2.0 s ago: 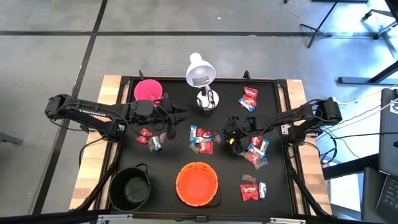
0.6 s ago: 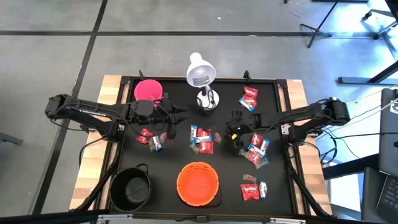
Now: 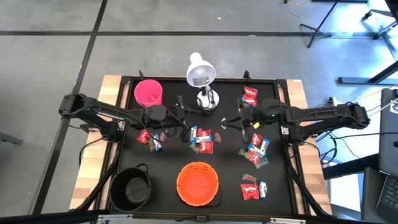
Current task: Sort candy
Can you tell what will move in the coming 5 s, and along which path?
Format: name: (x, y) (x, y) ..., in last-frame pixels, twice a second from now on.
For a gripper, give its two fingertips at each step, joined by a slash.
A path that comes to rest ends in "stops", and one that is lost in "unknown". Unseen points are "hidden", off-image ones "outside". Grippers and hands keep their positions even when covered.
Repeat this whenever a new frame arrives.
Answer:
blue and white candy bar: (223, 123) (218, 122) (206, 126) (202, 127) (198, 127) (174, 145) (150, 162) hidden hidden (136, 187) (136, 187)
left gripper: (203, 111)/(203, 114) (208, 113)/(208, 128) (207, 119)/(206, 131) (205, 126)/(205, 128) (200, 126)/(200, 128) (176, 144)/(174, 146) (151, 162)/(149, 164) (147, 169)/(141, 174) (143, 177)/(133, 183) (161, 146)/(158, 155) (175, 128)/(174, 134)
right gripper: (220, 123)/(220, 124) (216, 121)/(216, 123) (204, 125)/(204, 127) (201, 126)/(202, 129) (214, 119)/(215, 124) (223, 113)/(224, 120) (233, 108)/(233, 116) (233, 107)/(233, 116) (234, 106)/(234, 115) (236, 103)/(236, 112) (241, 99)/(241, 107)

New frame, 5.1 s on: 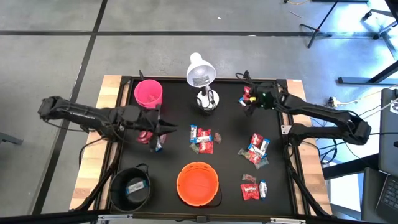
red candy packet: (249, 101) (249, 101) (249, 101) (249, 101) (248, 106) (248, 107) (245, 110) (244, 110) (243, 111) (243, 111) (238, 110)
blue and white candy bar: (246, 105) (246, 105) (246, 105) (246, 105) (245, 113) (244, 114) (241, 117) stops
left gripper: (178, 126)/(177, 131) (177, 112)/(176, 117) (177, 101)/(177, 107) (177, 101)/(177, 107) (177, 101)/(177, 107) (177, 101)/(177, 107) (177, 101)/(177, 107) (177, 101)/(177, 107) (177, 101)/(177, 107) (177, 102)/(177, 107) (178, 107)/(178, 112)
right gripper: (243, 98)/(242, 106) (245, 96)/(243, 104) (249, 94)/(247, 103) (249, 95)/(247, 103) (248, 100)/(246, 108) (252, 101)/(249, 110) (249, 104)/(245, 113) (246, 106)/(243, 114) (244, 110)/(242, 114) (243, 111)/(242, 113) (238, 110)/(238, 112)

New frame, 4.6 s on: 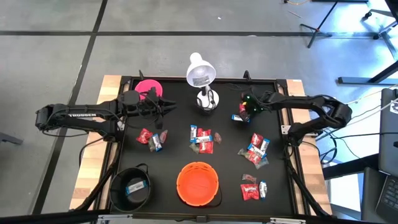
red candy packet: (243, 111) (236, 110) (230, 123) (222, 145) (213, 163) (205, 173) (201, 177) (199, 179) (197, 181) stops
left gripper: (177, 102)/(177, 107) (178, 109)/(178, 114) (180, 115)/(180, 121) stops
right gripper: (243, 111)/(242, 113) (237, 109)/(236, 112) (230, 122)/(231, 125) (222, 143)/(223, 145) (213, 160)/(214, 162) (204, 167)/(206, 171) (209, 154)/(212, 159) (224, 130)/(225, 137) (240, 106)/(239, 115) (243, 100)/(242, 108) (244, 99)/(243, 105)

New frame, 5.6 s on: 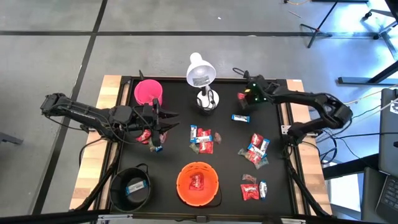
red candy packet: (244, 98) (236, 108) (226, 125) (214, 149) (205, 166) (200, 176) (202, 176) stops
right gripper: (245, 98)/(244, 101) (237, 108)/(237, 111) (228, 125)/(228, 127) (215, 150)/(216, 151) (205, 164)/(207, 168) (202, 166)/(207, 176) (215, 139)/(219, 151) (225, 129)/(226, 139) (222, 131)/(223, 140) (219, 134)/(220, 141) (218, 136)/(218, 139)

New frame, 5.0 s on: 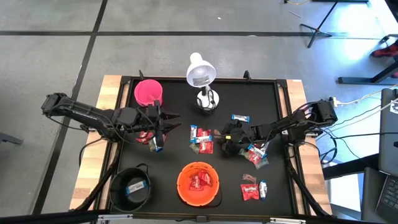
pink candy in clear wrapper: (218, 134) (218, 134) (217, 134) (213, 131) (210, 132) (211, 128) (208, 124) (202, 123) stops
left gripper: (181, 115)/(182, 124) (181, 115)/(182, 124) (181, 116)/(182, 124) (183, 118)/(185, 126) (190, 124)/(190, 133) (193, 122)/(193, 131) (196, 120)/(196, 129) (199, 117)/(200, 127) (201, 116)/(201, 124) (202, 118)/(202, 123) (200, 120)/(200, 122)
right gripper: (218, 136)/(218, 139) (217, 136)/(218, 138) (216, 135)/(217, 138) (216, 131)/(216, 133) (213, 132)/(213, 134) (213, 128)/(213, 130) (210, 125)/(210, 127) (204, 123)/(204, 126) (203, 123)/(203, 126) (203, 123)/(203, 126) (206, 121)/(206, 127)

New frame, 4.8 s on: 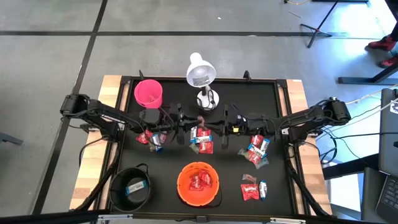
pink candy in clear wrapper: (201, 123) (199, 121) (163, 95) hidden hidden hidden hidden hidden hidden hidden hidden
left gripper: (202, 120)/(202, 123) (198, 119)/(198, 122) (162, 92)/(162, 95) (152, 94)/(153, 96) (148, 92)/(150, 99) (156, 90)/(158, 97) (170, 91)/(172, 96) (181, 107)/(182, 113) (184, 113)/(184, 121) stops
right gripper: (203, 123)/(203, 126) (209, 118)/(209, 130) (220, 116)/(219, 128) (220, 116)/(219, 129) (221, 116)/(220, 129) (229, 114)/(227, 125) (238, 112)/(237, 121) (239, 113)/(238, 123) (237, 114)/(236, 122) (237, 116)/(236, 121) (238, 117)/(236, 120)

